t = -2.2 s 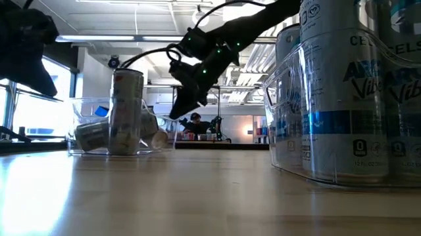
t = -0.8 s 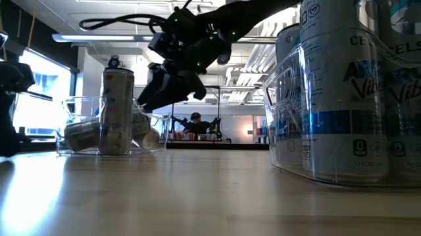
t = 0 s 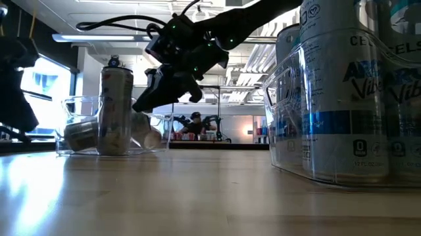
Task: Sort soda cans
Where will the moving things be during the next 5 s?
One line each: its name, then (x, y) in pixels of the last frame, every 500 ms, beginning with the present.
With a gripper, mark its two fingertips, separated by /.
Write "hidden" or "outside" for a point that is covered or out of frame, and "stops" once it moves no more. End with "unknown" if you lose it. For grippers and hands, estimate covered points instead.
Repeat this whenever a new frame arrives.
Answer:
clear plastic bin: (114, 128) (151, 128) (160, 128) (170, 127) (172, 127) (172, 127) (172, 127) (177, 128) (180, 128) stops
white Celsius can with orange lettering: (115, 111) (141, 112) (151, 111) (160, 110) (162, 110) (162, 110) (162, 110) (179, 110) (189, 110) stops
silver-white Celsius can: (107, 130) (140, 131) (150, 131) (160, 131) (162, 130) (162, 130) (162, 130) (171, 130) (174, 128) (170, 124) (167, 121)
silver slim can: (146, 138) (179, 139) (190, 139) (200, 139) (203, 139) (203, 139) (203, 139) (208, 139) stops
robot's left gripper: (32, 128)/(38, 124) (35, 106)/(40, 103) (39, 104)/(44, 101) (47, 103)/(53, 100) (65, 119)/(72, 117) (93, 116)/(96, 115) (93, 109)/(93, 109) (120, 111)/(120, 111) (119, 106)/(119, 106) (124, 118)/(124, 118) (130, 126)/(130, 126)
robot's right gripper: (137, 111)/(136, 111) (163, 113)/(162, 113) (183, 121)/(181, 121) (202, 100)/(194, 102) (224, 79)/(222, 81) (215, 74)/(215, 74) (202, 91)/(202, 91) (213, 106)/(213, 106) (217, 110)/(217, 110) (211, 115)/(211, 115) (186, 82)/(186, 82)

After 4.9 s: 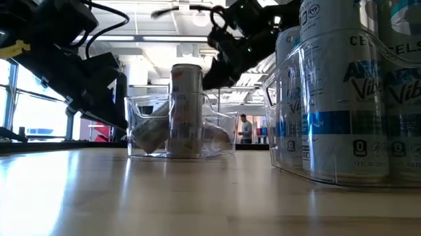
clear plastic bin: (180, 128) (181, 128) (182, 127) (183, 127) (183, 127) (183, 127) (181, 127) (181, 126) (182, 125) (172, 124) (159, 124)
white Celsius can with orange lettering: (186, 111) (190, 111) (193, 111) (195, 111) (196, 110) (196, 110) (192, 109) (187, 107) (187, 106) (175, 105) (151, 103)
silver-white Celsius can: (167, 121) (166, 118) (166, 114) (168, 115) (176, 122) (184, 129) (179, 129) (167, 123) (155, 109) (143, 105) (135, 116)
silver slim can: (210, 138) (212, 138) (213, 138) (213, 138) (213, 138) (213, 138) (212, 138) (212, 137) (213, 137) (205, 139) (193, 140)
robot's left gripper: (129, 127)/(129, 127) (134, 123)/(134, 123) (141, 76)/(141, 76) (159, 54)/(159, 54) (157, 56)/(157, 56) (116, 96)/(116, 96) (125, 109)/(125, 109) (134, 122)/(134, 122) (138, 118)/(138, 118) (157, 83)/(157, 83) (158, 39)/(158, 39)
robot's right gripper: (192, 92)/(192, 92) (181, 73)/(181, 73) (181, 73)/(181, 73) (178, 68)/(178, 68) (181, 59)/(181, 59) (224, 94)/(224, 94) (222, 117)/(222, 117) (199, 101)/(199, 101) (177, 65)/(177, 65) (159, 62)/(159, 62) (162, 72)/(162, 72)

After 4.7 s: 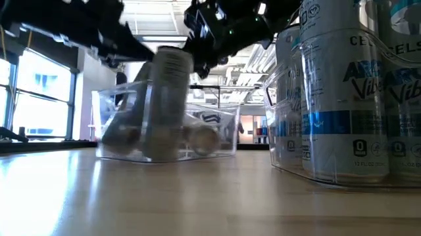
clear plastic bin: (165, 124) (155, 124) stops
white Celsius can with orange lettering: (166, 104) (141, 103) (138, 103) (141, 103) (143, 103) (144, 103) (145, 103) (146, 104) (148, 105) (146, 104) (141, 104)
silver-white Celsius can: (137, 107) (134, 123) (134, 126) (136, 126) (142, 122) (149, 118) (153, 94) (151, 79) (148, 71) (143, 63) (135, 49)
silver slim can: (200, 140) (188, 140) stops
robot's left gripper: (159, 60)/(159, 60) (152, 43)/(152, 43) (93, 83)/(93, 83) (79, 94)/(79, 94) (94, 80)/(94, 80) (107, 28)/(107, 28) (117, 52)/(117, 49) (146, 58)/(151, 54) (159, 64)/(167, 60) (159, 56)/(166, 51) (161, 54)/(167, 49)
robot's right gripper: (162, 70)/(162, 70) (165, 71)/(165, 71) (198, 90)/(196, 95) (183, 95)/(180, 105) (174, 102)/(173, 108) (178, 102)/(178, 106) (188, 66)/(187, 73) (186, 53)/(184, 63) (178, 45)/(176, 55) (178, 44)/(177, 54) (167, 22)/(166, 34)

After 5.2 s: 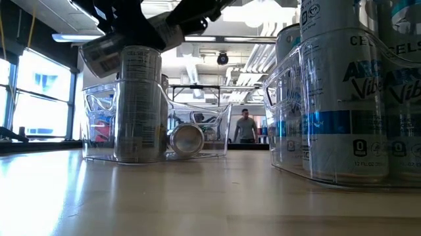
silver-white Celsius can: (132, 44) (111, 35) (89, 26) (106, 10) (120, 0) (129, 0) (132, 6) (136, 17) (133, 27) (123, 33) (111, 37)
robot's left gripper: (161, 54)/(166, 49) (154, 43)/(160, 38) (116, 24)/(126, 19) (126, 5)/outside outside outside outside (139, 2)/outside (147, 19)/(154, 12) (149, 20)/(154, 12) (128, 24)/(135, 13)
robot's right gripper: (168, 20)/(166, 32) (167, 20)/(167, 36) (184, 12)/(185, 25) outside outside outside outside outside/(154, 1) outside/(142, 5) outside/(142, 6) outside

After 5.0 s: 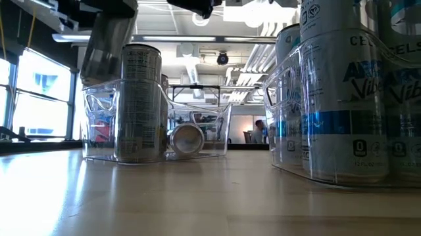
clear plastic bin: (156, 124) (156, 124) (156, 124) (156, 124) (156, 124) (156, 124) (156, 124) (156, 124) (160, 123) (169, 123) (175, 123)
white Celsius can with orange lettering: (139, 104) (139, 104) (139, 104) (139, 104) (139, 103) (139, 103) (139, 103) (139, 104) (151, 103) (179, 103) (191, 104)
silver-white Celsius can: (111, 37) (112, 40) (111, 62) (108, 87) (111, 97) (116, 103) (119, 106) (120, 107) (128, 107) (145, 106) (154, 105)
silver slim can: (185, 140) (185, 140) (185, 140) (185, 140) (185, 140) (185, 140) (185, 140) (185, 140) (192, 140) (207, 140) (212, 140)
robot's left gripper: (128, 24)/(135, 13) (126, 19)/(133, 9) (128, 48)/(134, 41) (123, 64)/(129, 56) (124, 79)/(130, 71) (134, 86)/(137, 75) (139, 72)/(141, 61) (125, 54)/(127, 44) (74, 111)/(85, 108) (106, 116)/(112, 98) (107, 125)/(112, 108)
robot's right gripper: outside outside/(181, 3) outside/(181, 6) outside/(181, 6) outside/(181, 8) outside/(182, 12) (187, 11)/(187, 28) (178, 57)/(185, 71) (176, 98)/(191, 103) (198, 118)/(208, 119) (193, 126)/(203, 126)

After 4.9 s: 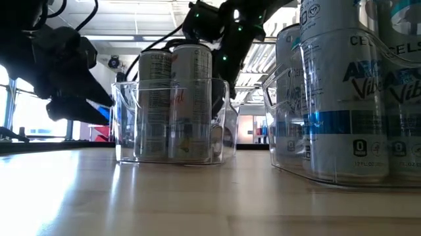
clear plastic bin: (175, 123) (175, 123) (184, 123) (184, 123) (188, 123) (195, 123) stops
white Celsius can with orange lettering: (191, 104) (191, 104) (201, 104) (201, 104) (205, 104) (211, 104) stops
silver-white Celsius can: (154, 105) (154, 105) (163, 106) (164, 106) (168, 106) (175, 106) stops
silver slim can: (212, 140) (212, 140) (220, 140) (220, 140) (225, 140) (231, 140) stops
robot's left gripper: (108, 122)/(113, 105) (107, 125)/(112, 109) (108, 124)/(113, 108) (107, 125)/(112, 108) (107, 125)/(113, 108) (101, 125)/(107, 107) (102, 116)/(108, 100) (102, 114)/(108, 97) stops
robot's right gripper: (193, 124)/(203, 124) (194, 133)/(207, 134) (197, 128)/(209, 129) (203, 134)/(218, 134) (204, 140)/(219, 139) (218, 117)/(227, 115) (207, 83)/(204, 84) (180, 83)/(177, 89) (179, 73)/(177, 81) (177, 62)/(174, 75) (215, 44)/(219, 52)

